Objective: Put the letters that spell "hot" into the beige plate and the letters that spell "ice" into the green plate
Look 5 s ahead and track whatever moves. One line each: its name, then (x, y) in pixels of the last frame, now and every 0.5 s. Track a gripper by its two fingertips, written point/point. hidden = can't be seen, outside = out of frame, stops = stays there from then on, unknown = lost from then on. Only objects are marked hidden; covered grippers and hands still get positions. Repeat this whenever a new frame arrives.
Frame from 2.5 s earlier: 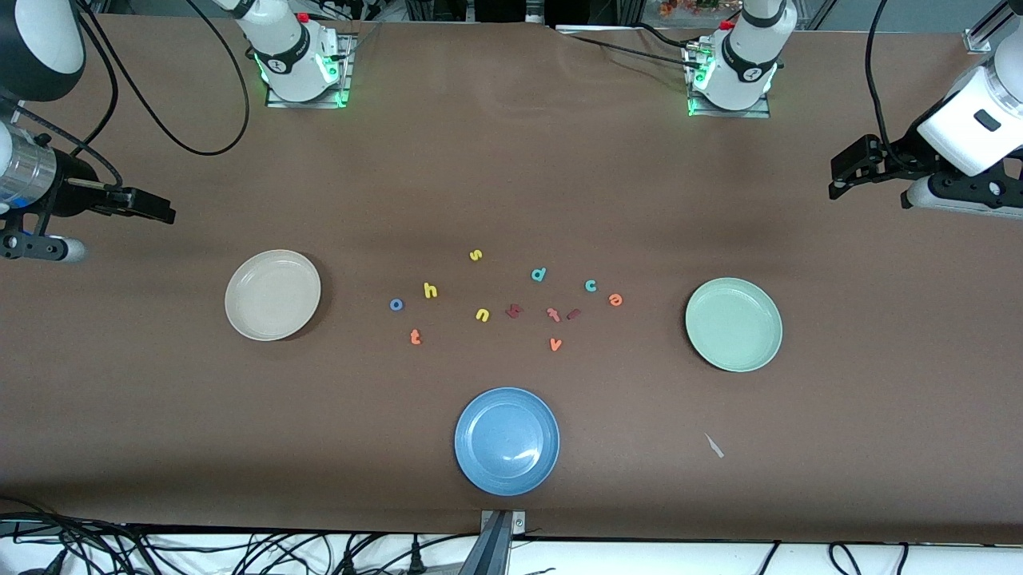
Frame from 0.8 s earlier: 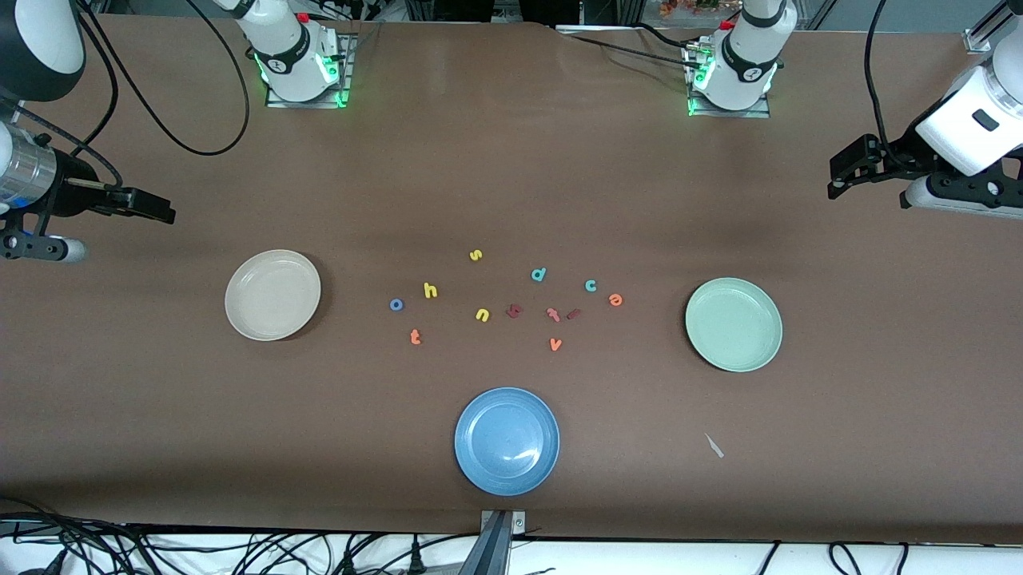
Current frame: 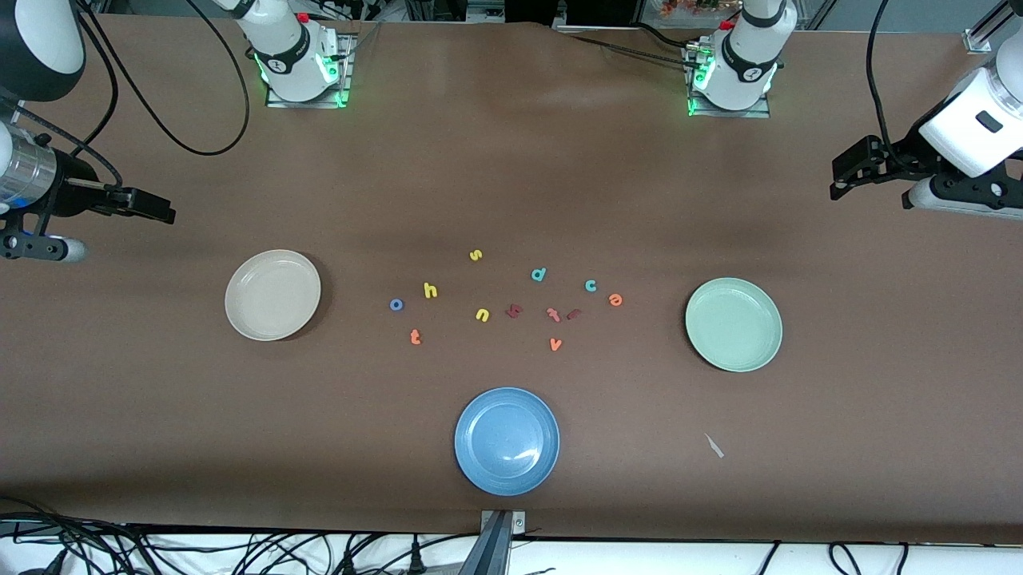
robot's left gripper: (834, 193)/(899, 201) (832, 194)/(897, 201) (808, 202)/(870, 212) (715, 222)/(769, 240) (644, 264)/(690, 288) (578, 286)/(613, 316) (562, 290)/(589, 316) (568, 294)/(585, 315) (568, 303)/(583, 322) (572, 311)/(576, 316) (581, 307)/(583, 310)
robot's right gripper: (115, 210)/(171, 218) (115, 210)/(171, 217) (115, 211)/(171, 216) (128, 213)/(184, 215) (167, 229)/(217, 230) (272, 266)/(316, 273) (375, 285)/(414, 296) (374, 297)/(413, 307) (379, 300)/(412, 309) (383, 303)/(407, 309) (385, 305)/(402, 309)

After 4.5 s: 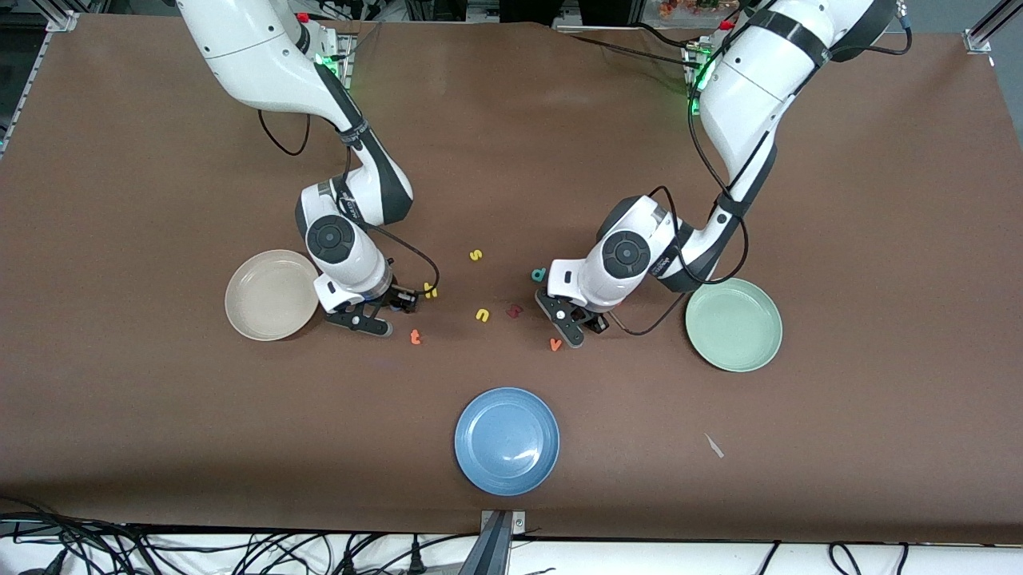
robot's left gripper: (573, 312)/(576, 315) (585, 306)/(586, 308) (666, 297)/(668, 300) (713, 307)/(713, 310) (712, 301)/(719, 321) (671, 282)/(690, 321) (630, 274)/(657, 308) (610, 279)/(625, 310) (610, 284)/(623, 312) (612, 293)/(618, 306) (612, 294)/(617, 304)
robot's right gripper: (383, 303)/(407, 309) (385, 305)/(401, 309) (388, 308)/(399, 311) (323, 311)/(336, 313) (259, 299)/(274, 299) (273, 302)/(314, 303) (346, 323)/(388, 325) (385, 333)/(425, 333) (398, 338)/(425, 338) (402, 338)/(422, 339) (408, 339)/(416, 339)

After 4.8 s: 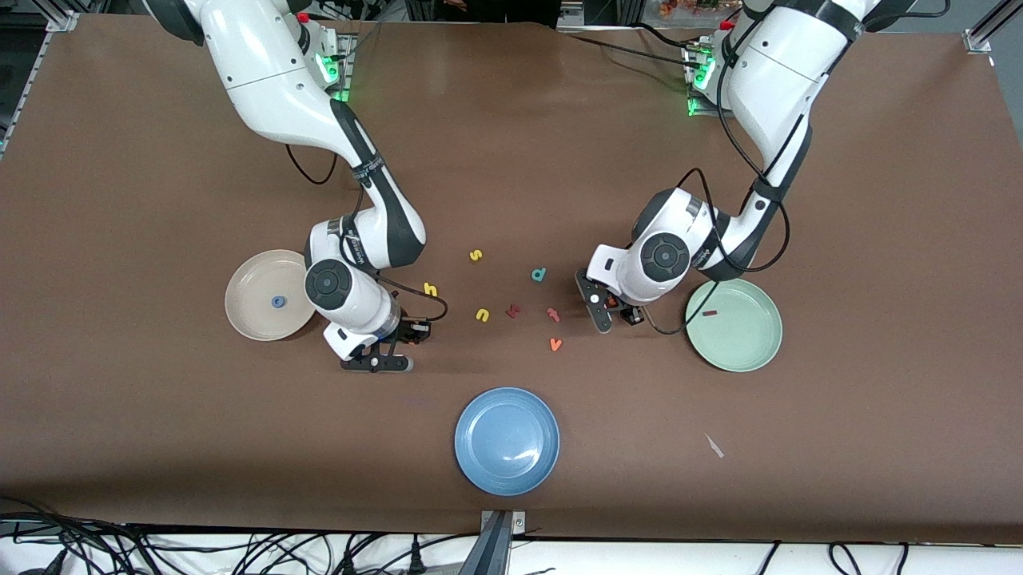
orange letter t: (416, 337) hidden hidden hidden (267, 297) stops
robot's left gripper: (612, 294)/(617, 304) (614, 291)/(619, 301) (653, 289)/(658, 301) (713, 306)/(716, 317) (734, 306)/(736, 318) (732, 300)/(735, 320) (728, 285)/(736, 326) (658, 267)/(668, 309) (593, 264)/(599, 302) (585, 269)/(589, 303) (586, 271)/(590, 302)
robot's right gripper: (407, 339)/(416, 339) (401, 338)/(409, 338) (325, 333)/(334, 332) (248, 303)/(256, 302) (278, 290)/(308, 289) (357, 284)/(399, 290) (403, 290)/(444, 298) (411, 287)/(452, 291) (410, 291)/(448, 289) (414, 290)/(442, 288) (423, 289)/(441, 288)

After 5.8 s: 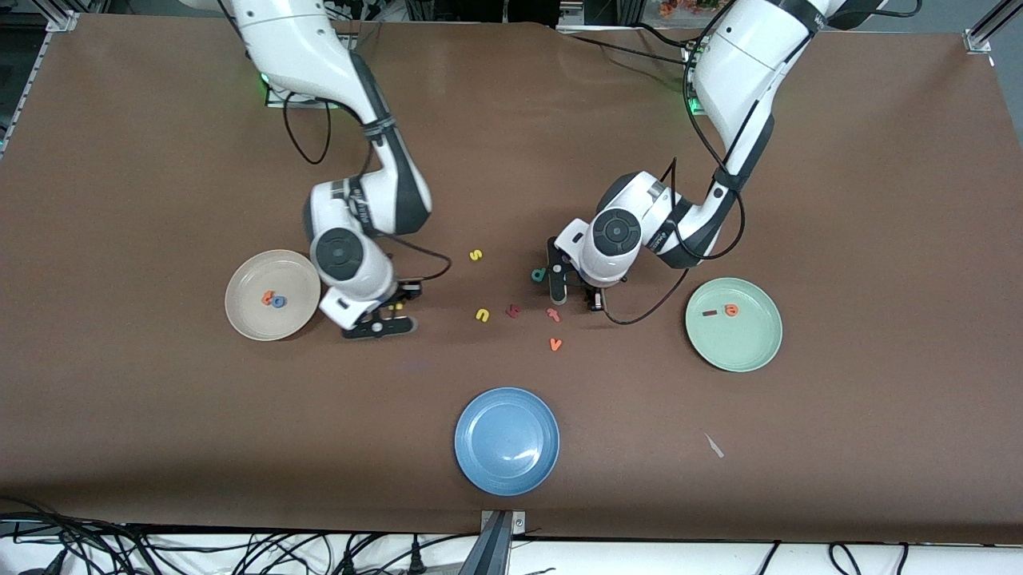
yellow letter h: (396, 305) (316, 301) (278, 302) (299, 311) stops
robot's left gripper: (588, 275)/(590, 298) (589, 282)/(590, 292) (604, 277)/(605, 287) (647, 285)/(649, 296) (712, 310)/(712, 321) (733, 333)/(732, 345) (732, 325)/(731, 352) (718, 288)/(731, 332) (723, 250)/(766, 281) (774, 217)/(836, 224) (831, 222)/(891, 219)
robot's right gripper: (389, 300)/(400, 299) (300, 295)/(312, 293) (263, 295)/(275, 293) (267, 290)/(305, 286) (265, 288)/(309, 287) (254, 283)/(297, 282) (207, 265)/(258, 263) (151, 209)/(209, 207) (122, 202)/(182, 201) (110, 198)/(170, 199) (127, 200)/(186, 202)

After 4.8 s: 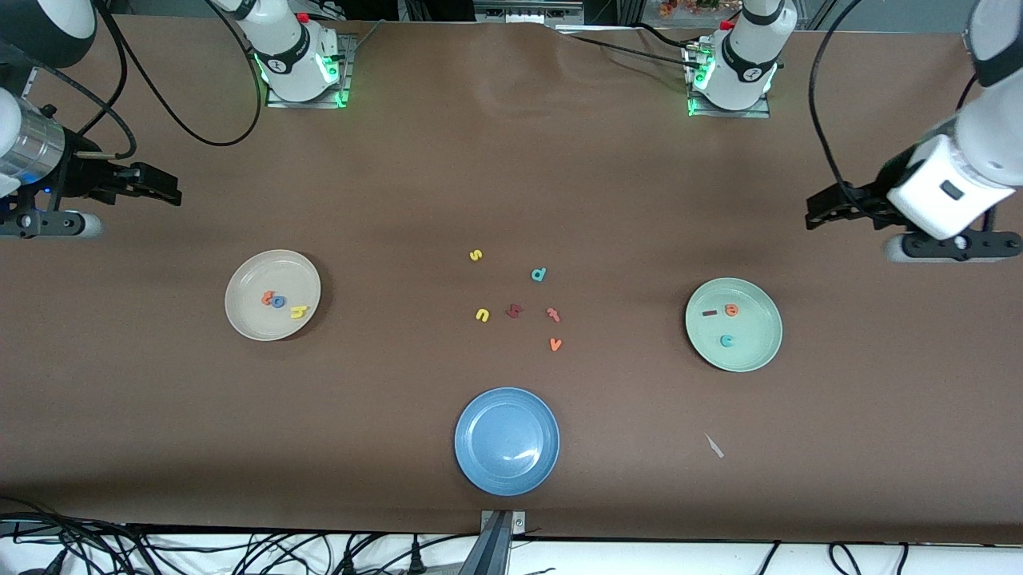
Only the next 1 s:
robot's left gripper: (811, 222)/(872, 222) (826, 202)/(887, 198) (814, 184)/(875, 180)

